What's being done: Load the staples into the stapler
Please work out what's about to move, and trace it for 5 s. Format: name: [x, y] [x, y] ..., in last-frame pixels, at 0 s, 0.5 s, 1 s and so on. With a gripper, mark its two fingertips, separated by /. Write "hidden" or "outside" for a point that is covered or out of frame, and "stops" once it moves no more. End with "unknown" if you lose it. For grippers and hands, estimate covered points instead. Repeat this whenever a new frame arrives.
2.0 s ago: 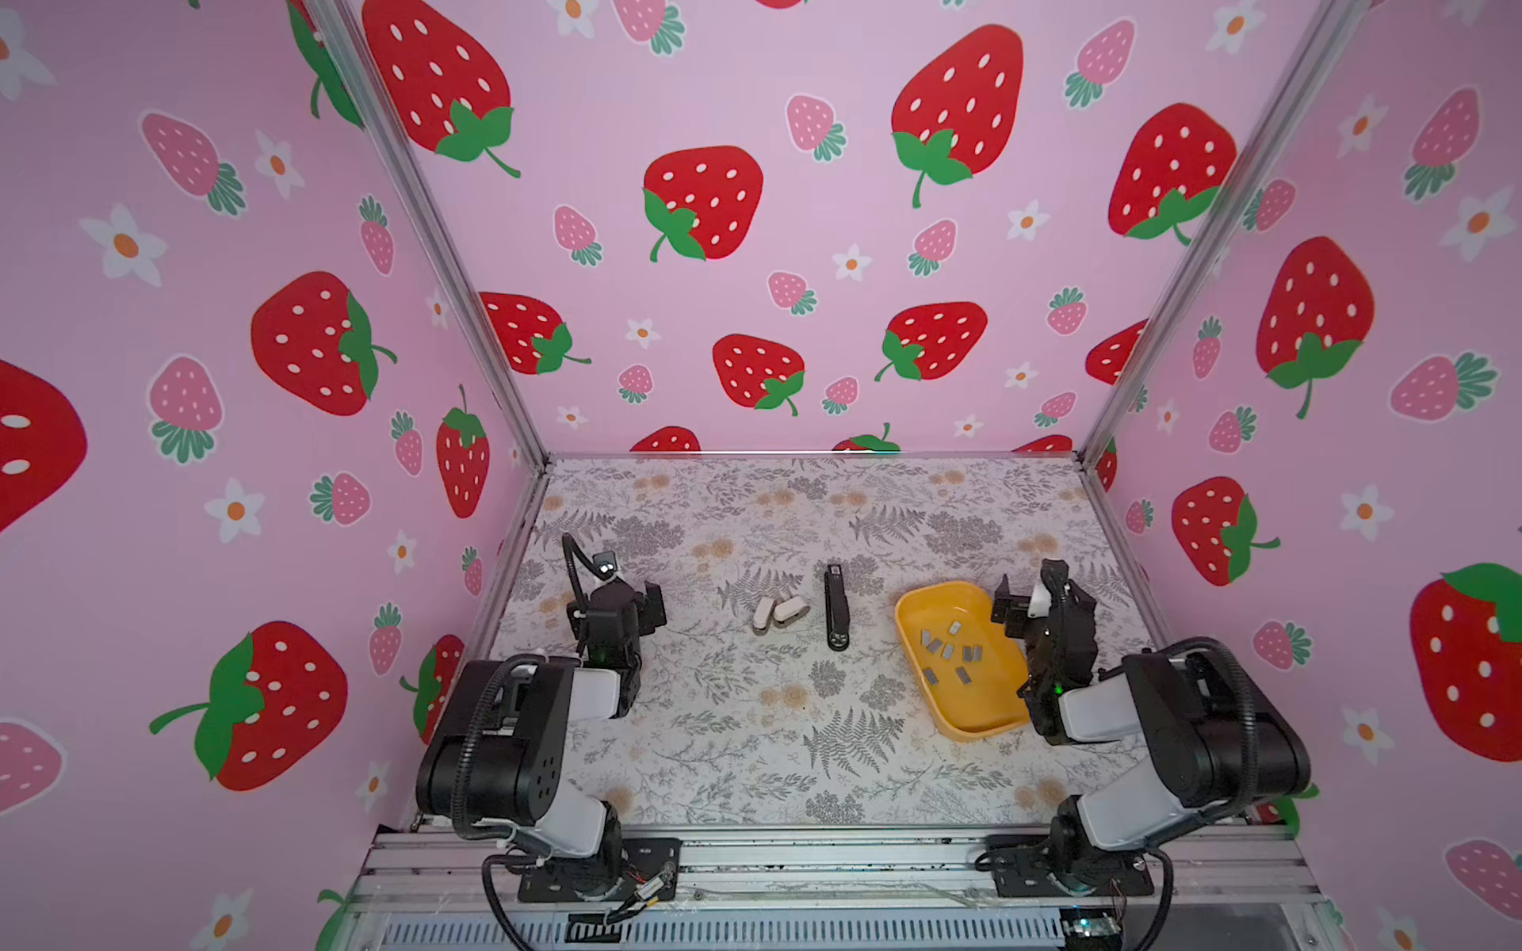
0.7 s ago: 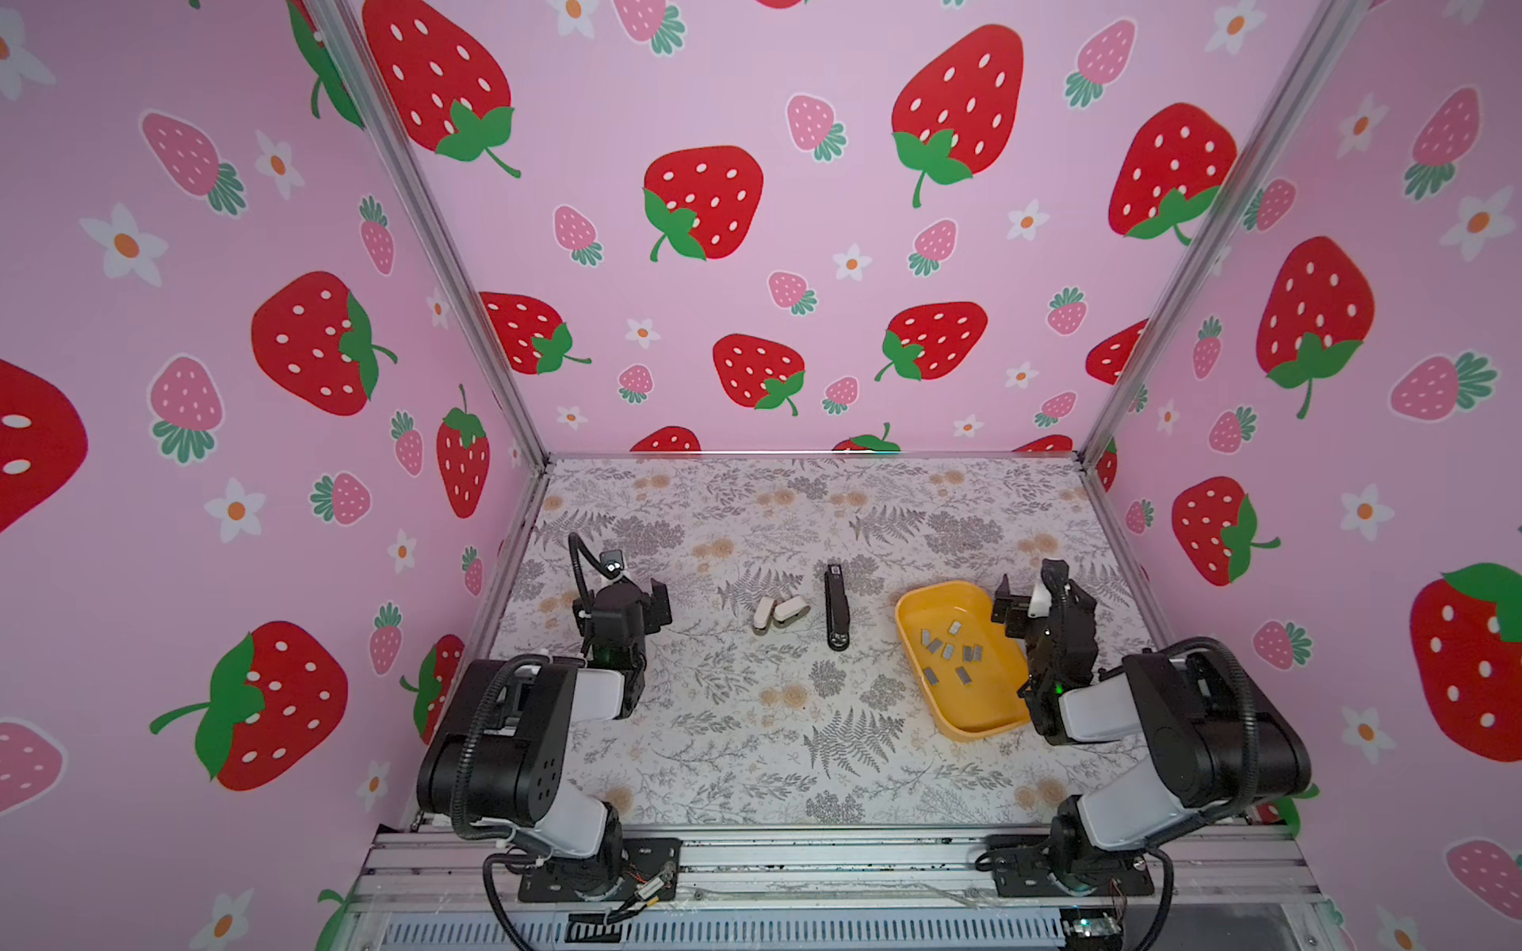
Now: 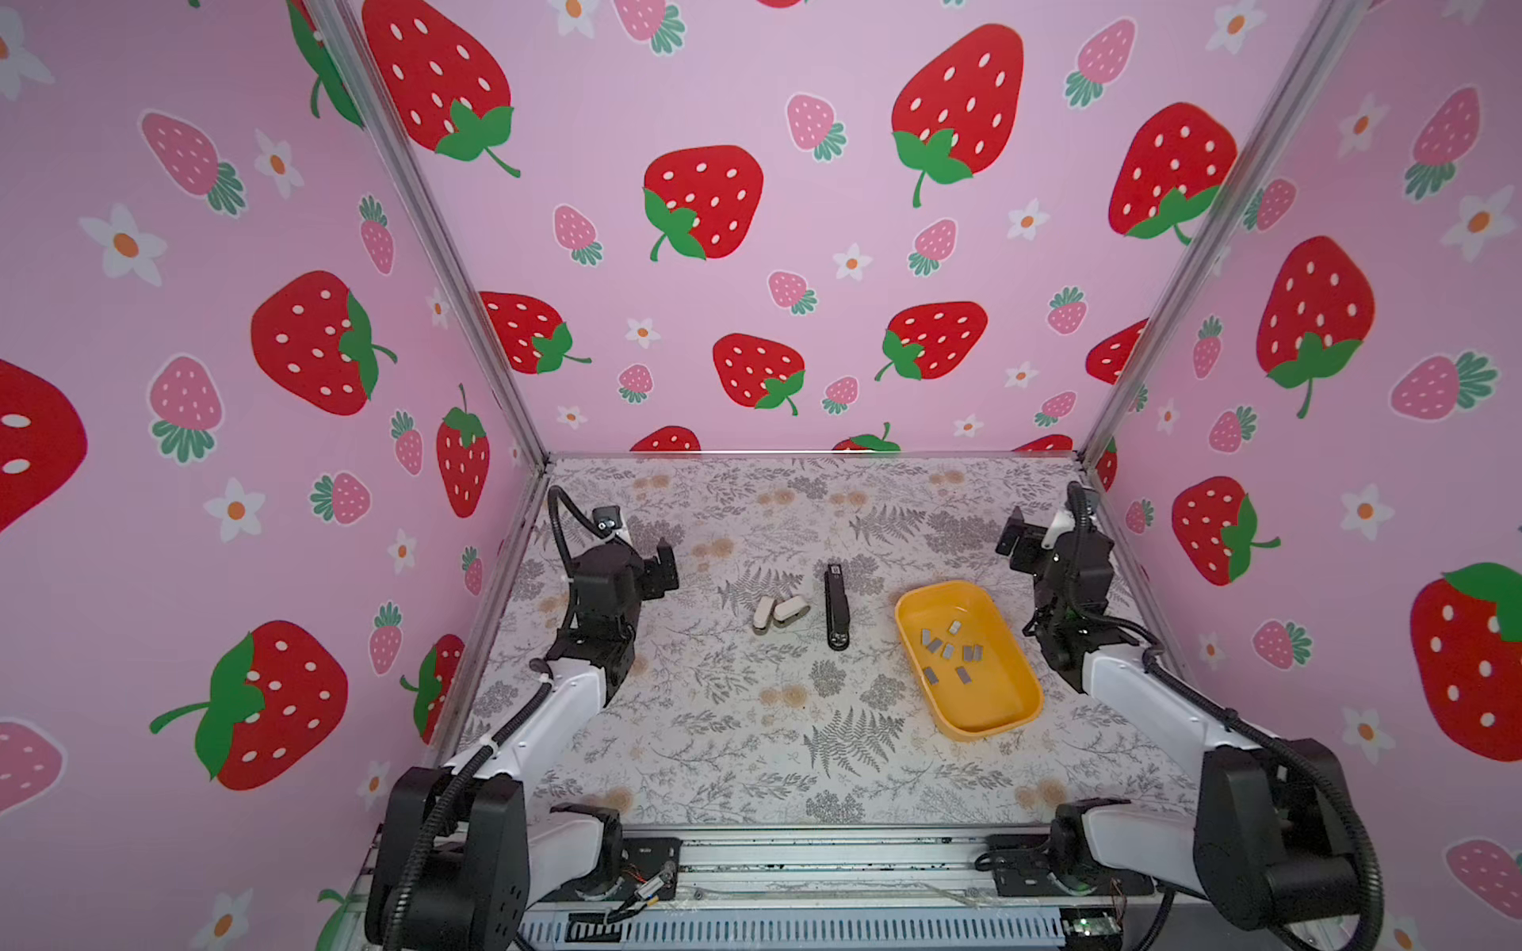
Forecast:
black stapler: [837, 604] [837, 604] [837, 604] [837, 604] [837, 604] [837, 604] [837, 604] [837, 604] [835, 598] [815, 571] [777, 543]
robot's left gripper: [603, 547]/[662, 540] [625, 533]/[684, 533] [694, 513]/[744, 538] [810, 591]/[806, 634] [837, 597]/[821, 630] [855, 598]/[837, 623] [873, 603]/[857, 618] [872, 605]/[861, 615] [871, 604]/[861, 616] [859, 566]/[854, 582] [783, 487]/[793, 504]
robot's right gripper: [1016, 509]/[1076, 527] [998, 513]/[1053, 526] [1025, 541]/[1083, 557] [1018, 558]/[1076, 570] [1008, 558]/[1065, 568] [1004, 560]/[1060, 570] [1004, 560]/[1060, 570] [1005, 560]/[1062, 572] [1008, 556]/[1064, 569] [1011, 542]/[1067, 556] [980, 539]/[1028, 540]

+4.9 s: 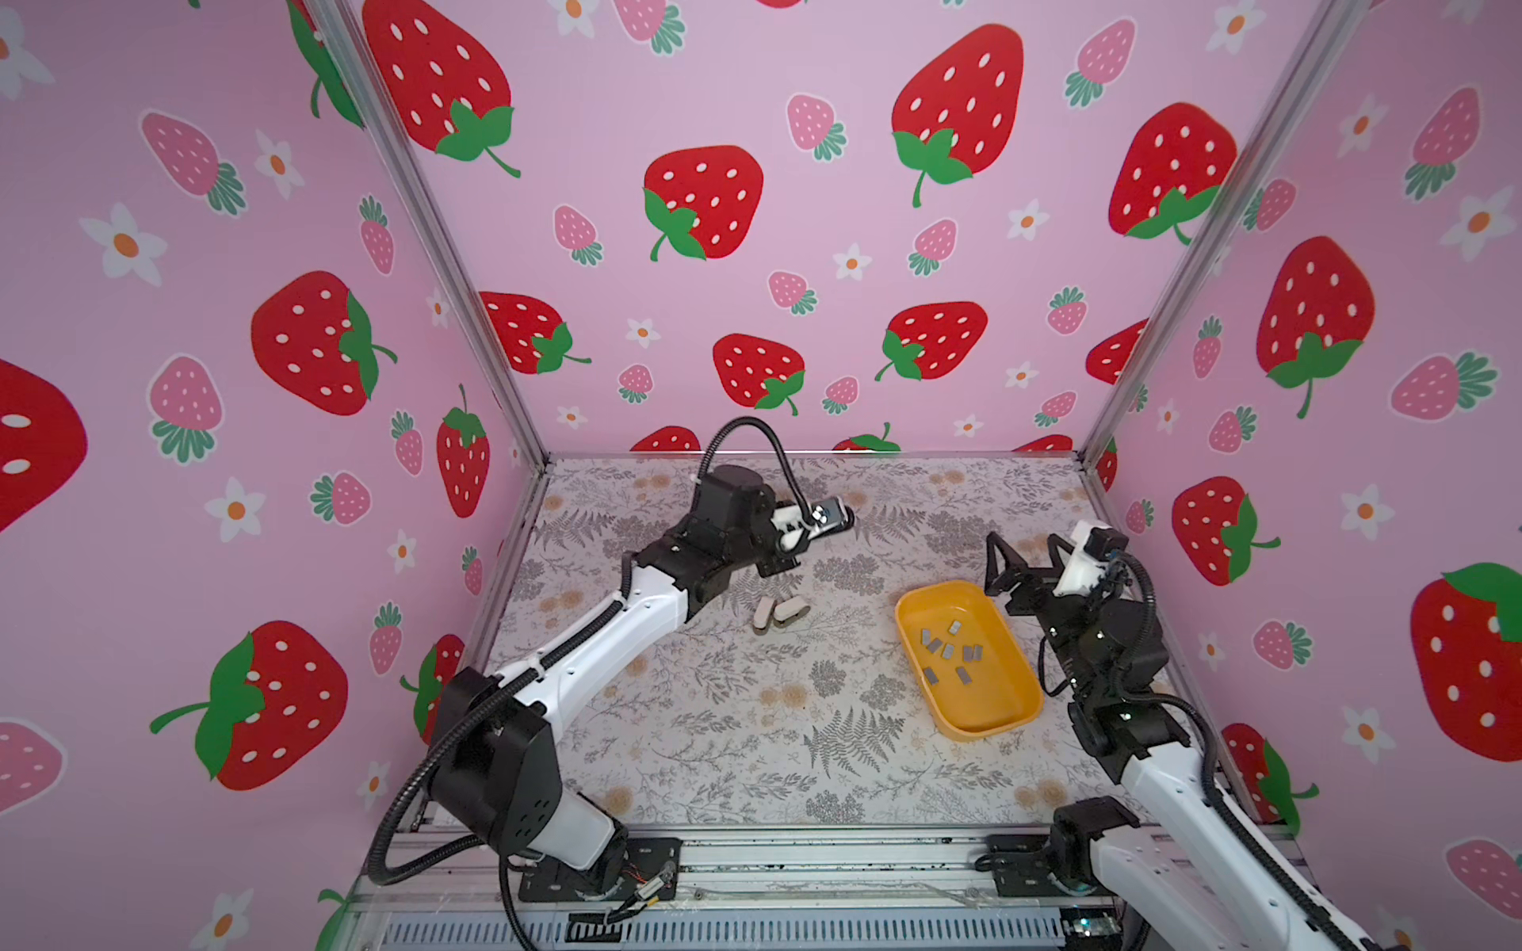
black stapler: [775, 542] [785, 549] [802, 610] [806, 627] [805, 627] [804, 626] [804, 625] [820, 629] [835, 631] [837, 632] [820, 631]
robot's left gripper: [806, 511]/[813, 528] [766, 529]/[777, 544] [784, 590]/[794, 605] [794, 605]/[803, 622] [799, 602]/[808, 618] [795, 598]/[804, 615] [786, 602]/[796, 619] [789, 607]/[799, 622] stops
robot's right gripper: [990, 534]/[1042, 539] [897, 578]/[931, 561] [818, 582]/[856, 565] [814, 574]/[844, 569] [829, 582]/[850, 579] [817, 593]/[823, 592] [828, 591]/[831, 591] [845, 596]/[848, 596] [866, 609]/[877, 610] [877, 611]/[889, 614] [869, 621]/[886, 621]

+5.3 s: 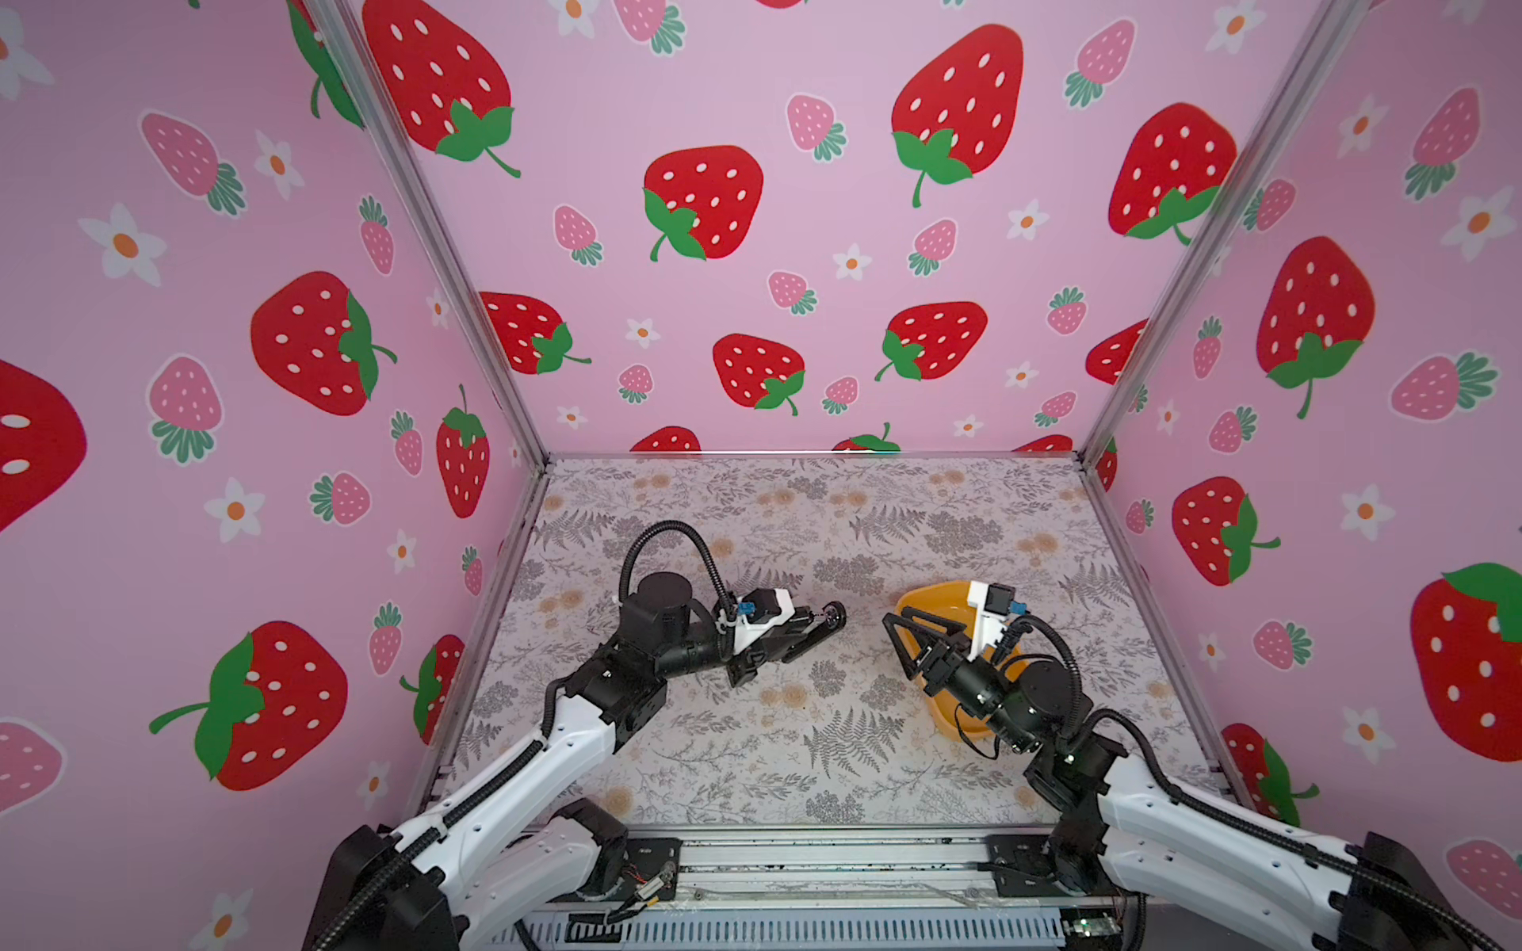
black stapler: [804, 630] [808, 657] [805, 674] [798, 678] [794, 682] [793, 682] [792, 677] [805, 669] [810, 665] [798, 664] [833, 652]
robot's left gripper: [797, 614]/[803, 633] [807, 636]/[808, 657] [807, 649]/[807, 669] [801, 654]/[800, 675] [800, 658]/[799, 679] [803, 658]/[802, 679] [803, 650]/[802, 671] [774, 625]/[774, 646] [761, 625]/[762, 647] [723, 577]/[742, 611] [676, 543]/[707, 565]
robot's right gripper: [887, 616]/[901, 613] [853, 632]/[866, 601] [815, 664]/[826, 633] [816, 675]/[823, 653] [808, 689]/[813, 667] [791, 695]/[796, 672] [795, 687]/[801, 667] [826, 688]/[831, 667] [854, 686]/[858, 664] [865, 666]/[873, 645] [858, 668]/[868, 652]

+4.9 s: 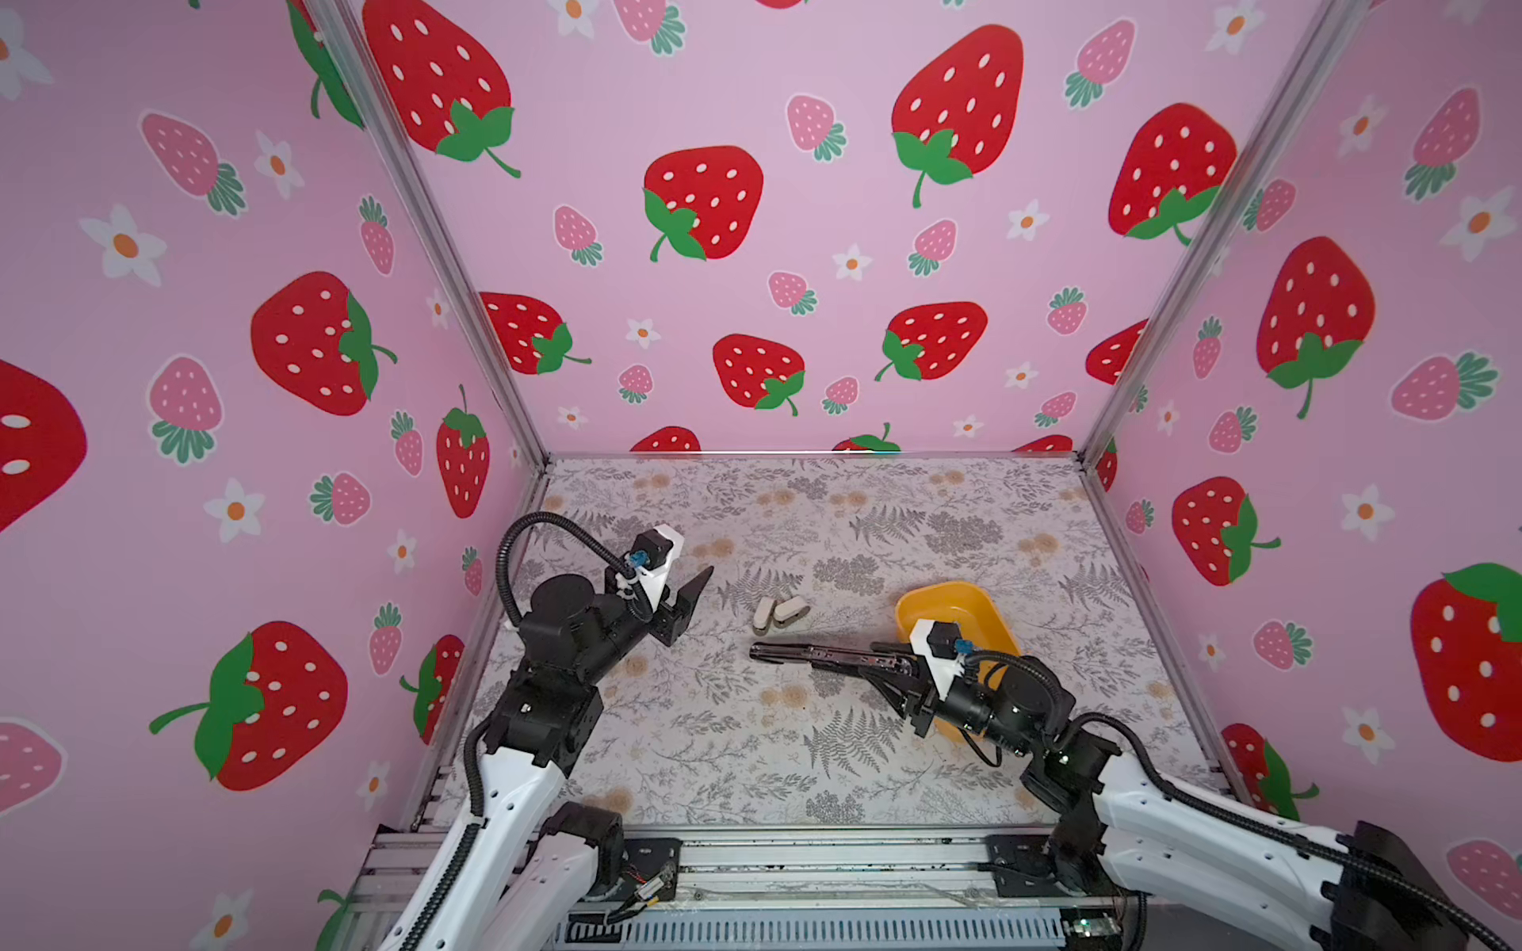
black stapler: [832, 659] [840, 613] [844, 588] [844, 598] [839, 609] [838, 617] [842, 621] [842, 621] [843, 622] [853, 620] [867, 614]
robot's left gripper: [677, 544]/[709, 567] [654, 547]/[699, 562] [637, 592]/[687, 592] [630, 626]/[680, 619] [629, 636]/[677, 627] [629, 637]/[677, 627] [646, 633]/[685, 629] [744, 605]/[783, 624] [806, 565]/[839, 578] [795, 553]/[831, 563] [777, 511]/[818, 524]
robot's right gripper: [859, 669]/[869, 651] [861, 629]/[877, 620] [855, 586]/[873, 586] [855, 611]/[873, 614] [853, 629]/[870, 633] [844, 648]/[869, 652] [845, 648]/[886, 656] [850, 649]/[880, 651] [853, 662]/[877, 663] [857, 666]/[875, 667] [862, 650]/[874, 653]

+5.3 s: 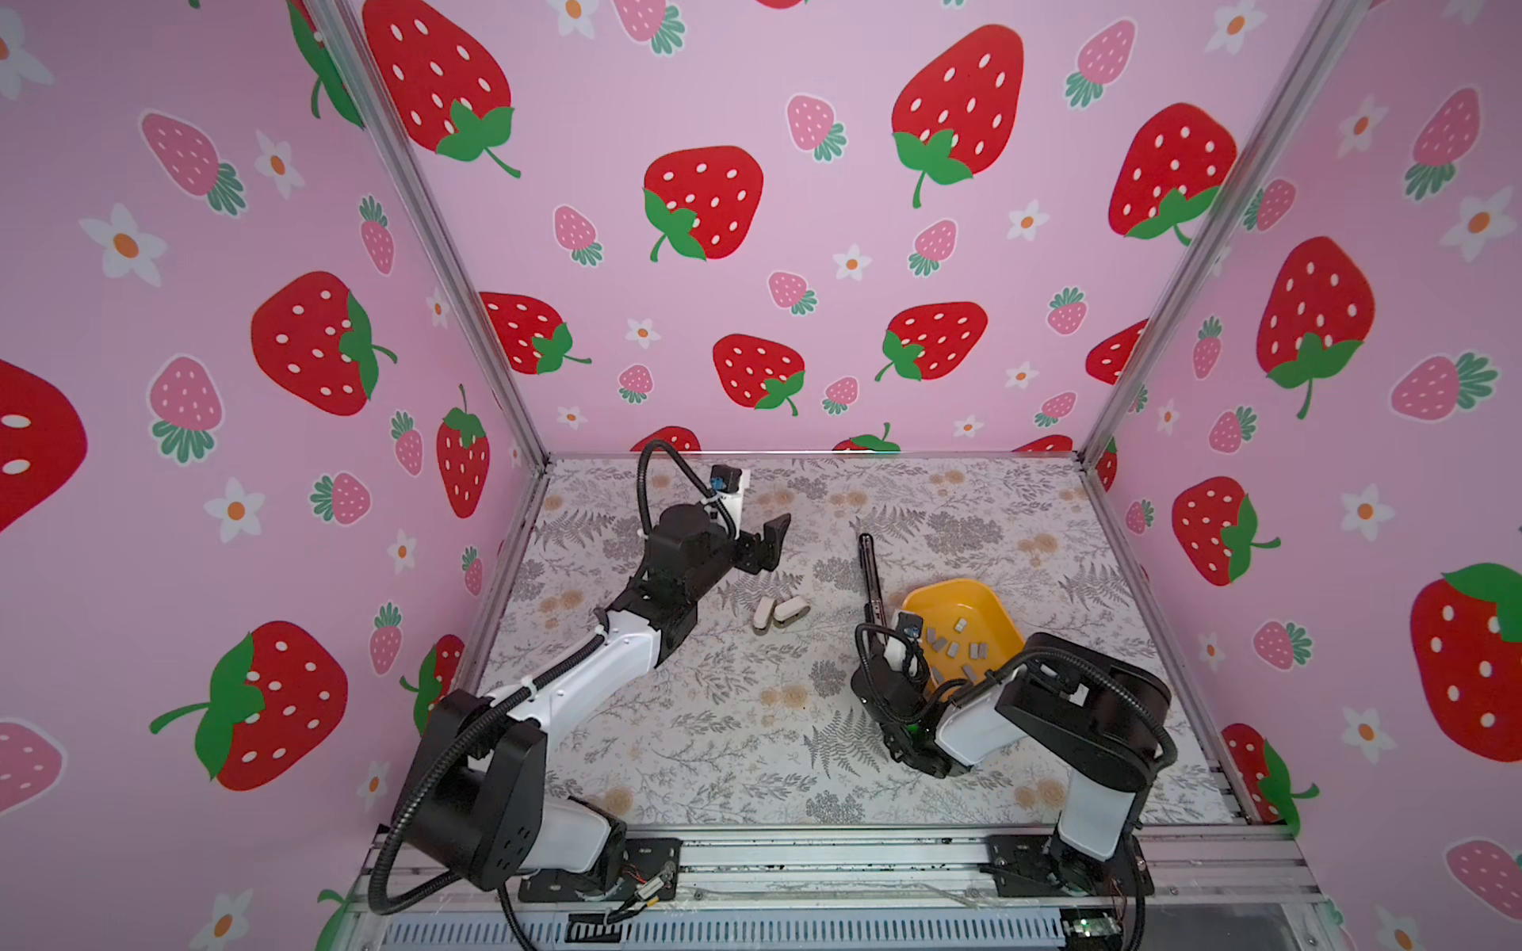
robot's left gripper: [741, 500]/[787, 517] [711, 516]/[762, 536] [664, 432]/[733, 447] [733, 487]/[764, 535] [757, 579]/[756, 622] [785, 550]/[784, 591] [780, 557]/[780, 598] [784, 563]/[781, 604] [791, 577]/[780, 617] [801, 603]/[786, 640] [806, 598]/[794, 634]
robot's right gripper: [875, 639]/[888, 642] [858, 619]/[894, 623] [851, 612]/[887, 614] [916, 545]/[965, 555] [896, 571]/[944, 577] [906, 558]/[955, 566] stops

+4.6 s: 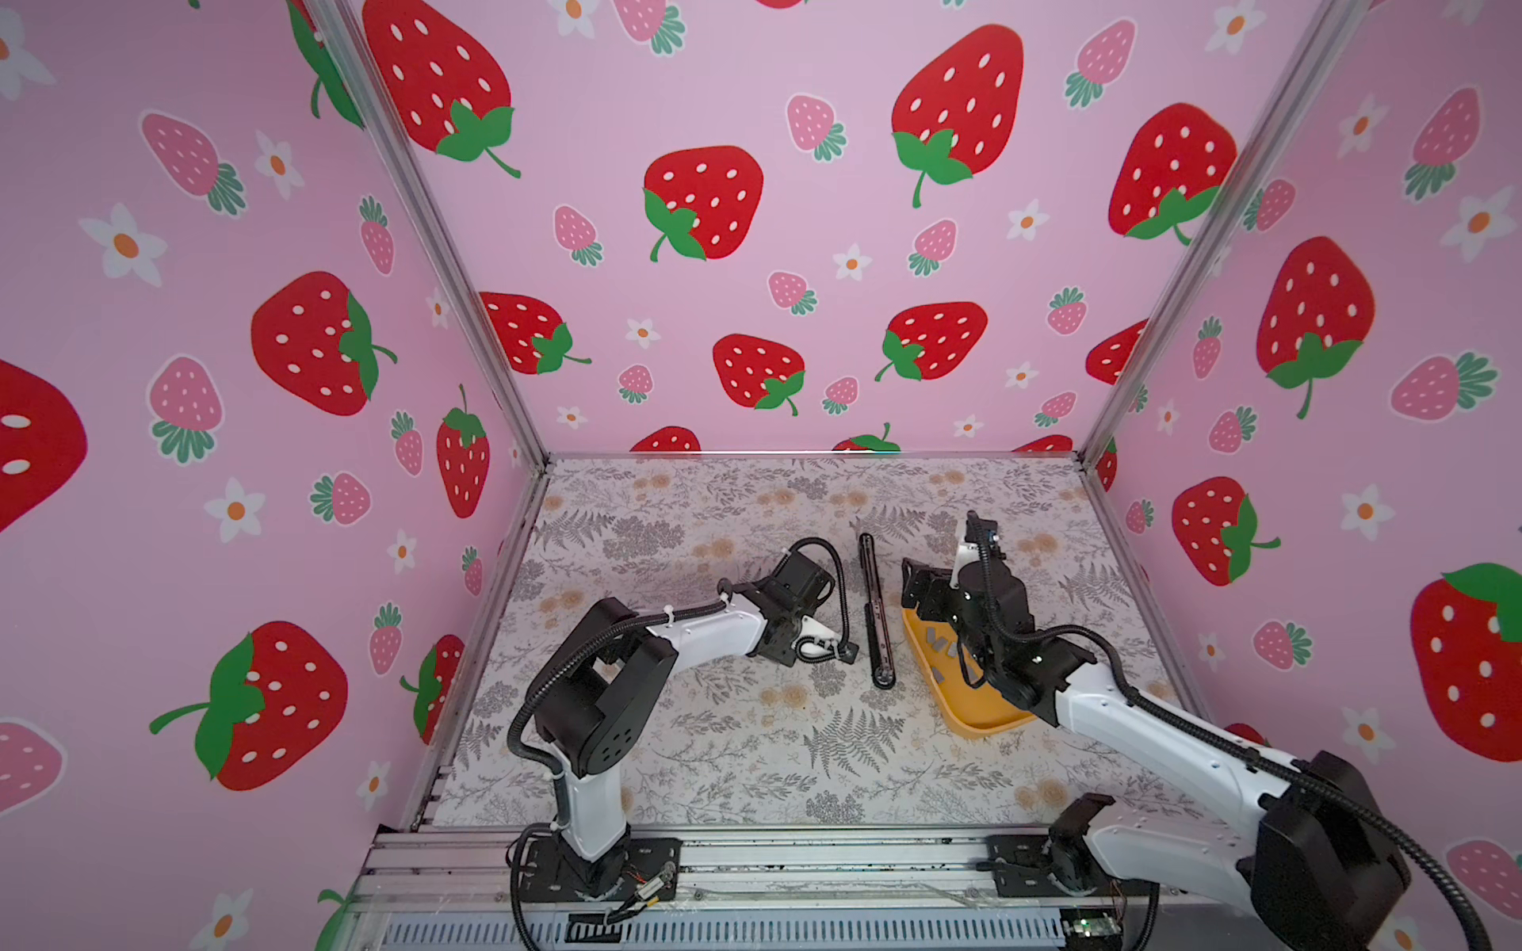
robot's left gripper: [803, 608]/[788, 644] [807, 596]/[795, 633] [818, 584]/[804, 620] [813, 591]/[800, 625] [806, 596]/[795, 623] [805, 597]/[798, 616] [806, 596]/[802, 607] [804, 518]/[807, 532] [840, 563]/[845, 580] [827, 572]/[830, 589] [833, 578]/[836, 595]
robot's right gripper: [907, 559]/[954, 568] [906, 560]/[954, 568] [907, 560]/[954, 569] [908, 560]/[955, 569] [904, 563]/[951, 572] [904, 563]/[952, 571] [903, 563]/[951, 571] [915, 560]/[963, 571] [917, 559]/[968, 569] [904, 566]/[930, 563] [858, 590]/[878, 579]

